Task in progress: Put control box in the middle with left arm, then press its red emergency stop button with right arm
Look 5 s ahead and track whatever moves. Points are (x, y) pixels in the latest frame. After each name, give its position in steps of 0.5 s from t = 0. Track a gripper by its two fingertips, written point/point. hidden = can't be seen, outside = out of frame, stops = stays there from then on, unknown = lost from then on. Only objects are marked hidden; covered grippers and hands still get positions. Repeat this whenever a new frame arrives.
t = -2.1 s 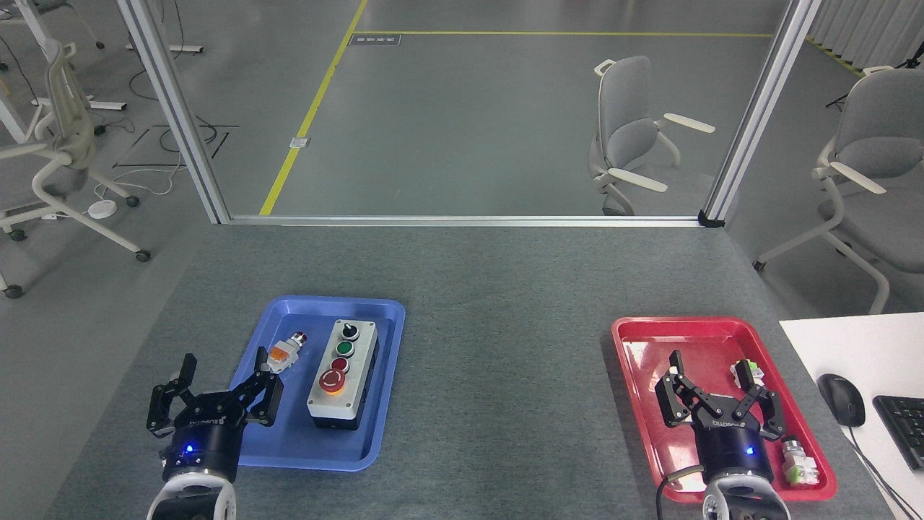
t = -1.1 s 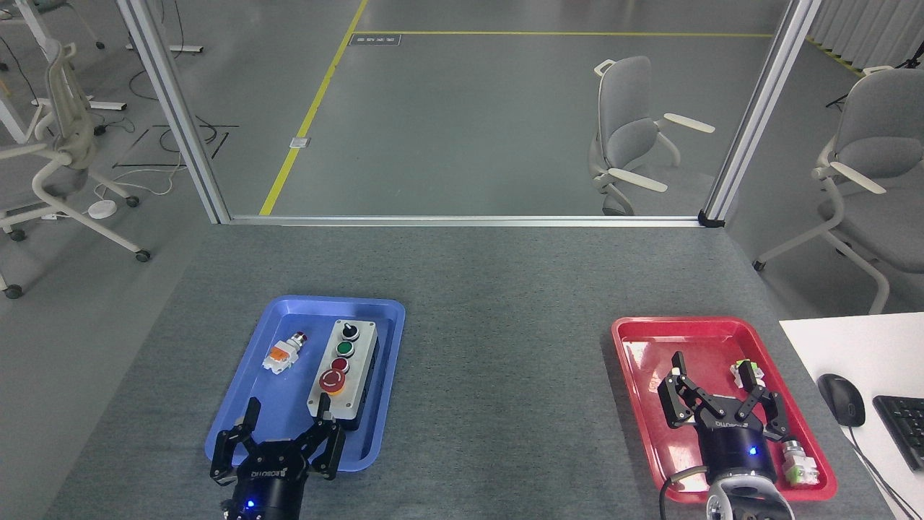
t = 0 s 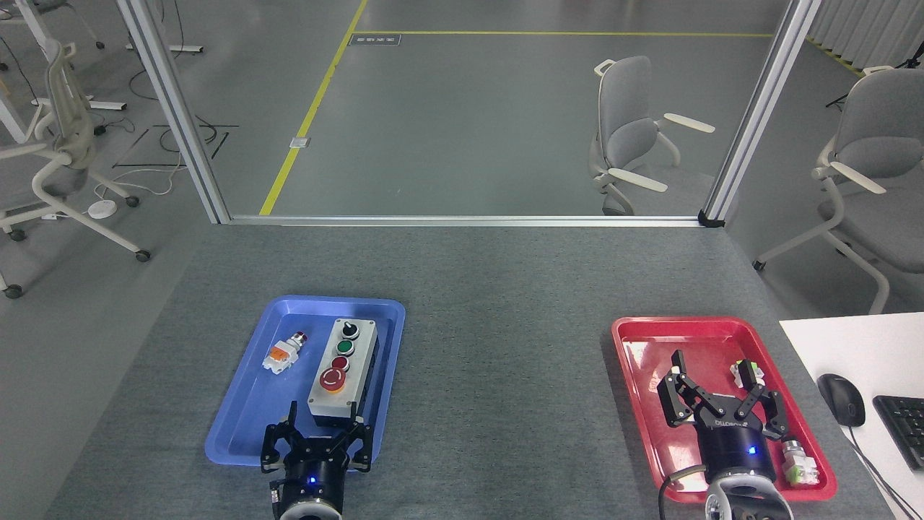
grey control box with buttons: (344, 371) (344, 371) (339, 363) (332, 343) (392, 323) (469, 347) (525, 400) (532, 411) (525, 413) (514, 412) (514, 412)
robot's left gripper: (291, 404)/(347, 403) (301, 401)/(355, 398) (310, 388)/(352, 384) (329, 365)/(329, 365) (371, 337)/(371, 337) (474, 364)/(474, 364) (519, 419)/(519, 419) (493, 415)/(535, 439) (464, 415)/(512, 443) (373, 434)/(424, 460) (190, 335)/(248, 335)

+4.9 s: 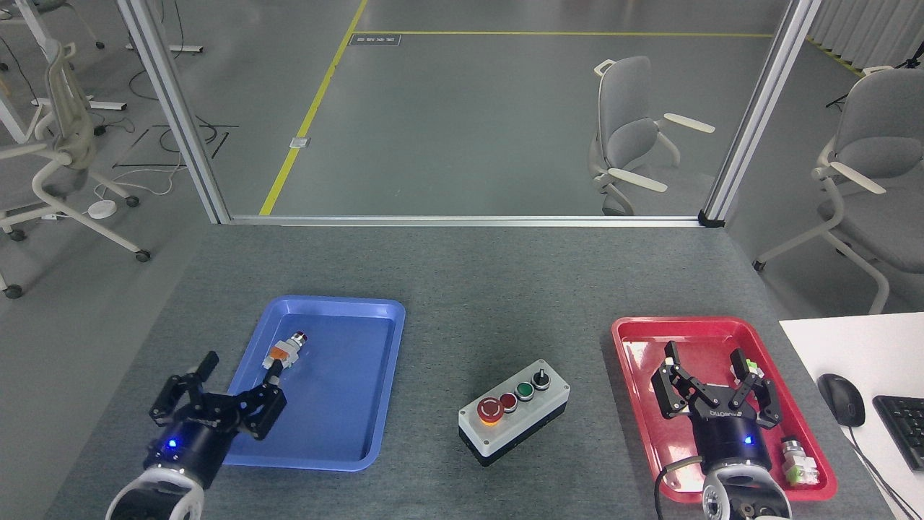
robot's left gripper: (216, 355)/(274, 360) (139, 314)/(196, 296) (162, 324)/(219, 308) (170, 325)/(227, 310) (225, 361)/(279, 348) (234, 373)/(288, 360) stops
robot's right gripper: (731, 350)/(671, 344) (695, 333)/(678, 332) (615, 338)/(615, 338) (516, 359)/(516, 359) (493, 379)/(493, 379) (483, 396)/(483, 396) (481, 409)/(481, 409) (482, 414)/(482, 414) (526, 325)/(510, 332) (683, 286)/(631, 286) (743, 340)/(684, 328)

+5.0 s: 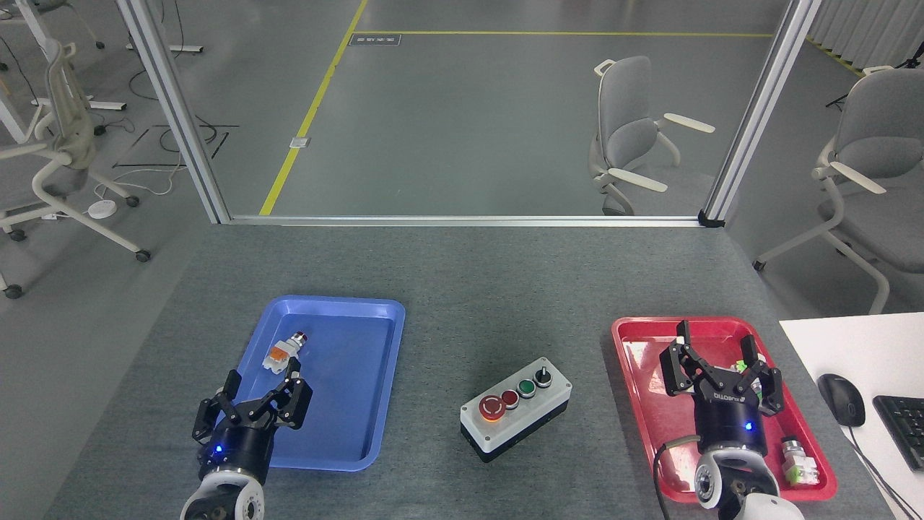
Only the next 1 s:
robot's right gripper: (743, 339)/(684, 327) (737, 376)/(677, 362) (741, 385)/(682, 370)

